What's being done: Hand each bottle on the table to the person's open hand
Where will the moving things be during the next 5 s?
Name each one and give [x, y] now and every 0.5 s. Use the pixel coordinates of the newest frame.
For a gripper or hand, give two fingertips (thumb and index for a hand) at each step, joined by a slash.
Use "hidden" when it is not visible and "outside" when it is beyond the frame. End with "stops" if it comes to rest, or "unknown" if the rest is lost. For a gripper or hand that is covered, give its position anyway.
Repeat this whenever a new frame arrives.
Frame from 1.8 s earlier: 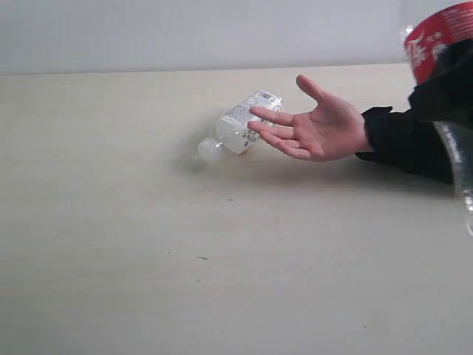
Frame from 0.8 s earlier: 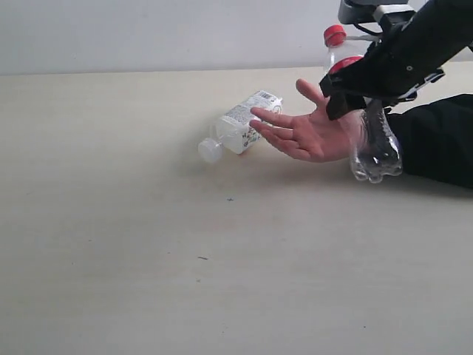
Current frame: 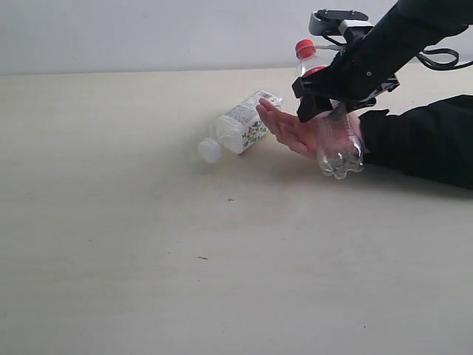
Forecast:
clear bottle with red label: [327, 112] [322, 117] [319, 119] [319, 118] [353, 83] hidden hidden hidden hidden hidden hidden
person's hand: [306, 89]/[261, 101] [314, 85]/[268, 96] [321, 81]/[275, 91] [315, 67]/[276, 88] [335, 33]/[301, 51] outside outside outside outside outside outside
robot's right gripper: [299, 120]/[329, 117] [297, 120]/[330, 117] [292, 113]/[333, 110] [348, 68]/[354, 67] [468, 134]/[468, 134] outside outside outside stops

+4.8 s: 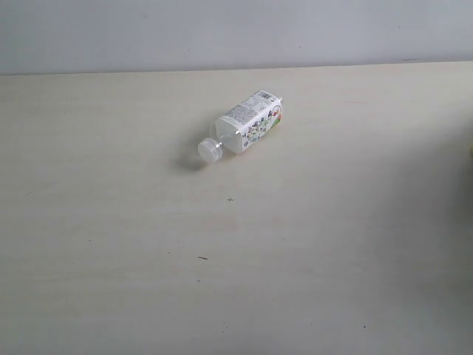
person's hand: outside outside outside [387, 12]/[369, 22] [347, 35]/[311, 60] [306, 58]/[253, 97] [306, 59]/[253, 98] [307, 60]/[254, 95] [306, 62]/[255, 95] [305, 64]/[255, 96] [307, 64]/[258, 93]
robot's left gripper: outside outside outside outside outside outside outside outside [80, 66]/[85, 71] [189, 71]/[219, 106] [181, 100]/[220, 139]

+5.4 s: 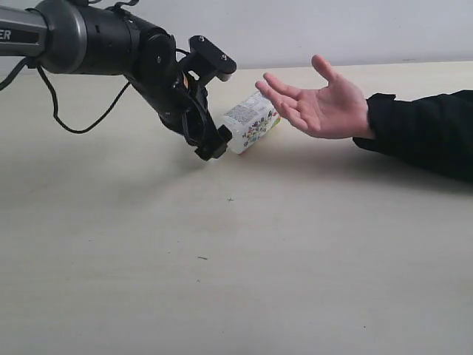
clear bottle with white label: [243, 125] [243, 125] [243, 125] [243, 125] [243, 125] [243, 125] [243, 125] [243, 125] [239, 127] [231, 130] [224, 132]
robot's left gripper: [183, 115]/[221, 155] [209, 93]/[249, 134] [219, 98]/[258, 136] [224, 106]/[261, 143] [223, 113]/[258, 151] [225, 108]/[258, 148] [225, 108]/[258, 148] [224, 109]/[257, 149] [225, 107]/[259, 146] [231, 112]/[254, 137] [216, 118]/[237, 145]

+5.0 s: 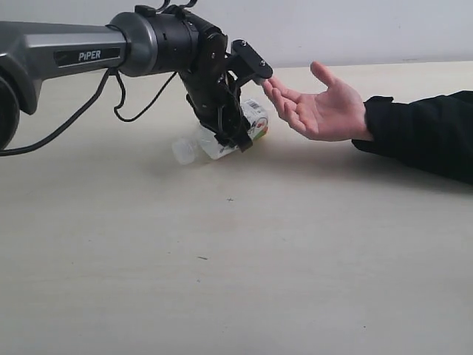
clear bottle with white label: [224, 132] [199, 113] [176, 89] [270, 70] [333, 82] [339, 85] [330, 87] [318, 84] [314, 95] stops
person's hand: [314, 64]/[270, 77] [313, 67]/[269, 79] [310, 70]/[267, 84] [309, 71]/[266, 86] [311, 71]/[270, 88] [314, 71]/[274, 88] [317, 69]/[278, 87] [322, 67]/[280, 86] [328, 65]/[281, 87] [338, 53]/[280, 84] [330, 58]/[275, 84]
robot's left gripper: [216, 118]/[237, 145] [187, 99]/[212, 126] [138, 82]/[178, 103] [250, 51]/[305, 55] [307, 90]/[359, 79] [317, 85]/[365, 72] [312, 95]/[357, 87] [292, 90]/[333, 79] [294, 105]/[334, 96] [291, 106]/[338, 96] [291, 107]/[340, 97]

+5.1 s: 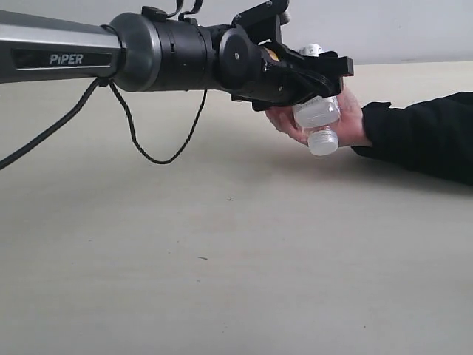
clear bottle with white label: [314, 97] [310, 96] [309, 89] [355, 54] [425, 16] hidden hidden hidden hidden hidden hidden
person's hand: [328, 58]/[273, 84] [324, 58]/[273, 82] [324, 56]/[274, 74] [375, 33]/[304, 47] [448, 3]/[347, 18] outside outside outside outside outside outside
robot's left gripper: [293, 97]/[343, 86] [302, 47]/[347, 38] [278, 25]/[279, 25] [142, 123]/[143, 124] [7, 222]/[7, 223] [15, 263]/[15, 264] outside outside outside outside outside

